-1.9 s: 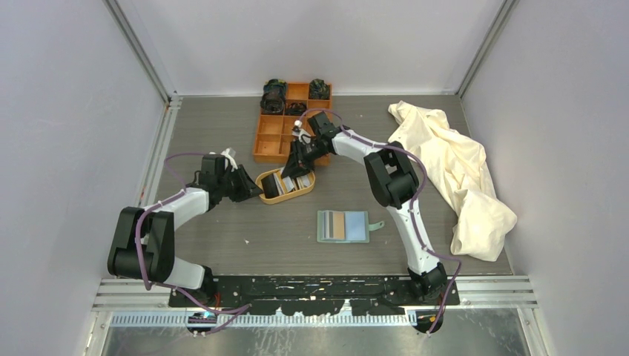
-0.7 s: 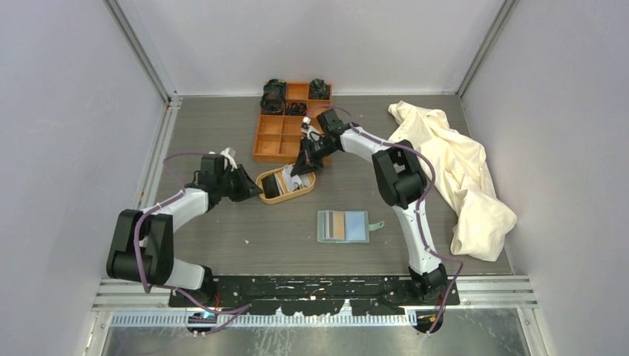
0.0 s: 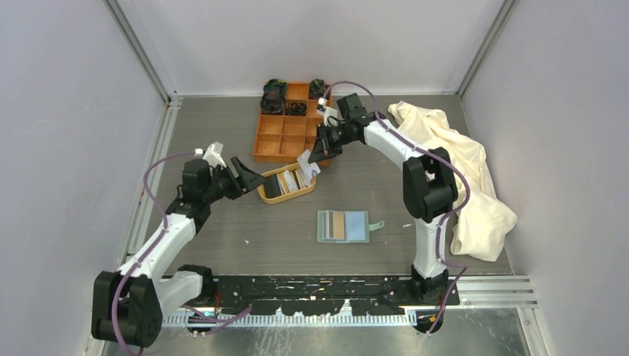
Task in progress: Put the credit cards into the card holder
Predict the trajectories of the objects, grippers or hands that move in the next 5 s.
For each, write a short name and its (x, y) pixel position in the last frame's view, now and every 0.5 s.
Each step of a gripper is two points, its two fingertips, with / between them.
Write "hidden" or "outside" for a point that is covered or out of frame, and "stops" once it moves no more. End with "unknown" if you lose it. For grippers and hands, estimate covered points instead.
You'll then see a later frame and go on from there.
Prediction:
white credit card: (309, 165) (321, 177) (327, 180) (330, 191) (334, 203) (337, 214) (344, 214) (353, 212) stops
robot's left gripper: (254, 184)/(265, 178) (286, 192)/(293, 196) (316, 198)/(324, 206) (329, 190)/(330, 191) (332, 211)/(332, 211) (333, 223)/(334, 223) (321, 211)/(328, 223) (298, 219)/(311, 227) (305, 233)/(318, 249) (332, 217)/(336, 243) (332, 224)/(333, 248)
robot's right gripper: (309, 162)/(310, 162) (324, 173)/(324, 173) (330, 176)/(330, 176) (330, 178)/(330, 178) (345, 208)/(344, 190) (343, 211)/(342, 202) (343, 209)/(343, 208) (356, 202)/(356, 201) (361, 197)/(361, 197) (360, 201)/(360, 201) (360, 202)/(360, 202)

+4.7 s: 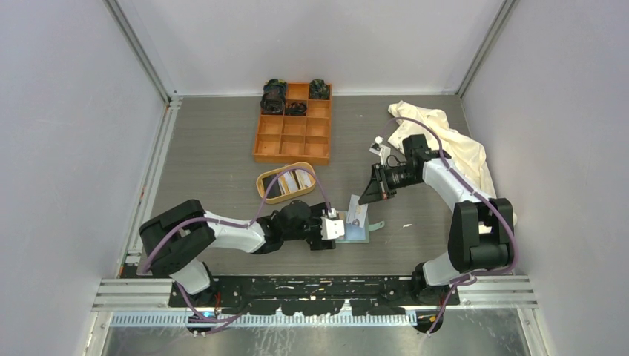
green card holder: (344, 226) (343, 220) (343, 214) stops
robot's left gripper: (332, 215)/(335, 239) (334, 221)/(335, 243) (334, 214)/(339, 228) (316, 214)/(329, 221) (317, 216)/(331, 214) (313, 218)/(328, 216) (312, 217)/(327, 216) (313, 216)/(328, 215) (316, 216)/(329, 215) (321, 214)/(329, 213) (323, 212)/(330, 211)

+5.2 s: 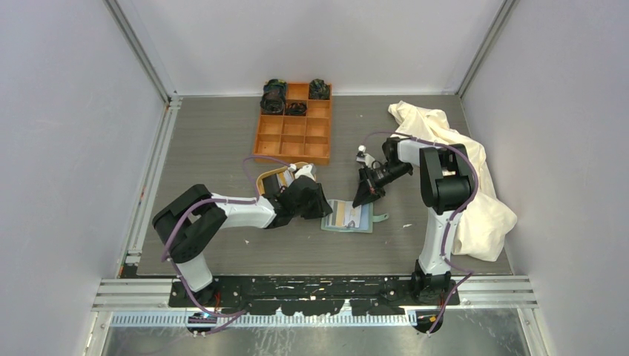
robot's right gripper: (354, 206)/(354, 206) (353, 208)/(353, 208) (353, 209)/(353, 209) (350, 209)/(350, 209) (351, 209)/(351, 209) (352, 213)/(353, 213) (353, 214)/(353, 214) (352, 213)/(352, 213) (354, 215)/(355, 215) stops

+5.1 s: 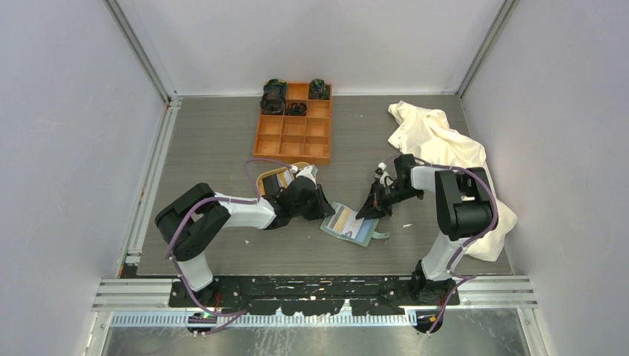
robot's left gripper: (331, 213)/(334, 213) (330, 213)/(333, 213) (331, 213)/(334, 213) (331, 213)/(334, 213) (331, 213)/(334, 213) (331, 213)/(334, 213) (331, 213)/(334, 213) (322, 222)/(326, 222) (322, 231)/(328, 231) stops

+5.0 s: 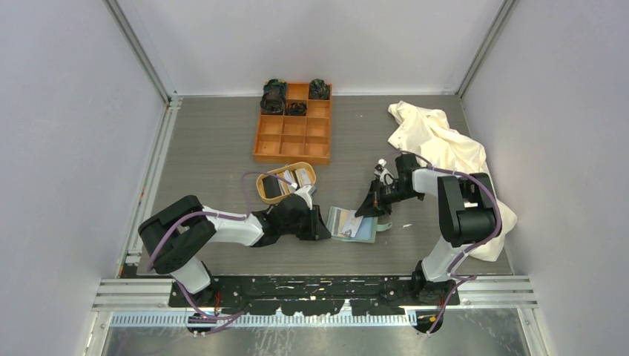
robot's left gripper: (325, 234)/(330, 234) (330, 231)/(335, 230) (333, 227)/(338, 227) (332, 226)/(337, 226) (333, 225)/(337, 225) (342, 216)/(344, 217) (344, 221)/(344, 221) (343, 220)/(344, 220) (344, 220)/(344, 220) (343, 219)/(344, 219) (332, 220)/(336, 220)

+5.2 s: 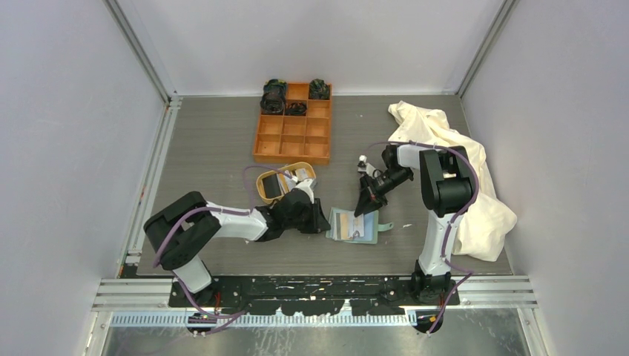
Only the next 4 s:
white credit card: (357, 225) (357, 226) (359, 226) (363, 208) (360, 191) (349, 190) (346, 192) (342, 199) (346, 202)
robot's left gripper: (325, 226)/(330, 227) (320, 232)/(325, 235) (330, 225)/(336, 236) (335, 224)/(339, 235) (341, 203)/(350, 214) (354, 199)/(354, 200) (350, 202)/(350, 202) (342, 212)/(342, 212) (345, 215)/(345, 215)
robot's right gripper: (356, 216)/(356, 216) (357, 215)/(358, 215) (357, 216)/(358, 216) (368, 203)/(368, 203) (363, 179)/(363, 179) (351, 180)/(351, 180) (352, 184)/(358, 176) (364, 166)/(374, 151) (359, 197)/(360, 189)

